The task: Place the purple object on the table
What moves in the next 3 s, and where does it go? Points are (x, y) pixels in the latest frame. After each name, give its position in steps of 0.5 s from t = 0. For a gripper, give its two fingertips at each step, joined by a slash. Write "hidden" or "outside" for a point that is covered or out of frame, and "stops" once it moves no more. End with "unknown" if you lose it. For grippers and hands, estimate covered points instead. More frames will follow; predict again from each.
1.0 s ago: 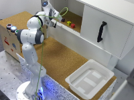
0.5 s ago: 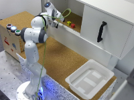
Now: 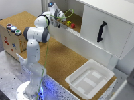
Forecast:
small purple object: hidden hidden hidden hidden hidden (54, 32) (53, 37)
gripper: (63, 20)/(58, 17) (64, 20)/(59, 17) (64, 20)/(61, 18) (62, 19)/(60, 18) (57, 22)/(55, 21) (52, 30)/(51, 29) (53, 39)/(51, 37)

